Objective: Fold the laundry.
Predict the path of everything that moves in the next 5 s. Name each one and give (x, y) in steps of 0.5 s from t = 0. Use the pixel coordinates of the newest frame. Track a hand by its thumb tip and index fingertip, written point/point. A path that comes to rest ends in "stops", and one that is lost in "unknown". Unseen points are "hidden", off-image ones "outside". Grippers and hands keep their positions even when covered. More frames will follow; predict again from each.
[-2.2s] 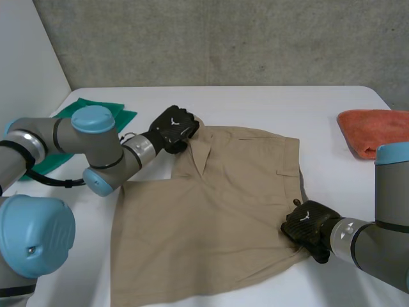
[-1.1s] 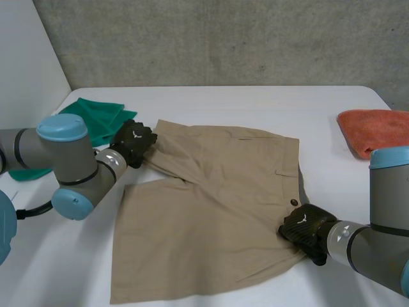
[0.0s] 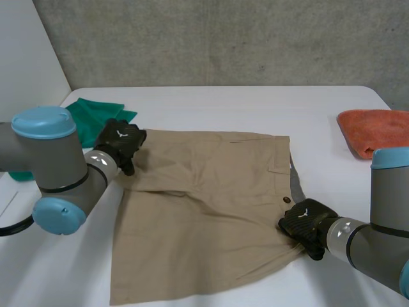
khaki shorts: (199, 212) (199, 212) (199, 212) (200, 212) (204, 214) (208, 216) (213, 207) (219, 191) (220, 187) (225, 188) (247, 194)
left robot hand: (131, 173)/(144, 134) (125, 185)/(136, 152) (110, 184)/(122, 145) (107, 199)/(121, 150) (117, 236)/(132, 194) (126, 273)/(142, 238) (141, 239)/(156, 207) (161, 156)/(172, 125) (151, 176)/(161, 116) (152, 192)/(161, 131) (144, 183)/(151, 120)
right robot hand: (306, 251)/(281, 224) (306, 251)/(281, 224) (304, 245)/(281, 217) (304, 239)/(282, 210) (313, 247)/(289, 218) (322, 254)/(295, 225) (320, 226)/(296, 191) (311, 175)/(293, 130) (309, 214)/(293, 166) (313, 206)/(303, 182) (316, 179)/(294, 142)

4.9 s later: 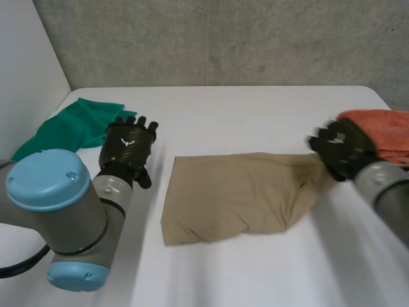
khaki shorts: (244, 194) (256, 194) (259, 194) (259, 194) (252, 196) (238, 198) (214, 200) (214, 200) (214, 201) (214, 201) (212, 196)
left robot hand: (147, 186)/(155, 123) (133, 171)/(137, 106) (138, 179)/(144, 115) (139, 183)/(146, 119) (138, 185)/(145, 121) (136, 181)/(142, 116) (129, 169)/(133, 103) (188, 210)/(201, 154) (186, 167)/(217, 99) (185, 164)/(226, 92) (187, 169)/(226, 97)
right robot hand: (332, 176)/(311, 143) (249, 191)/(224, 138) (348, 218)/(330, 172) (355, 211)/(340, 175) (342, 210)/(322, 173) (307, 179)/(283, 148) (206, 220)/(162, 169) (247, 205)/(232, 155) (255, 196)/(235, 137) (240, 250)/(214, 192) (233, 228)/(211, 180)

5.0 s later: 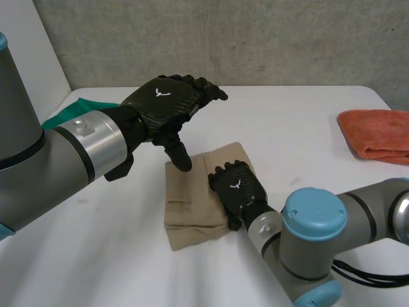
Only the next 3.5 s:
khaki shorts: (212, 196) (243, 161) (323, 78) (375, 107) (378, 120) stops
left robot hand: (187, 169)/(226, 97) (185, 167)/(224, 95) (186, 167)/(224, 96) (187, 169)/(224, 99) (180, 163)/(214, 94) (150, 127)/(169, 60) (132, 118)/(145, 72) (115, 109)/(120, 83)
right robot hand: (233, 228)/(211, 180) (268, 173)/(255, 141) (349, 75)/(339, 44) (403, 101)/(396, 74) outside (300, 121)/(289, 60) (290, 166)/(273, 107) (280, 210)/(256, 153)

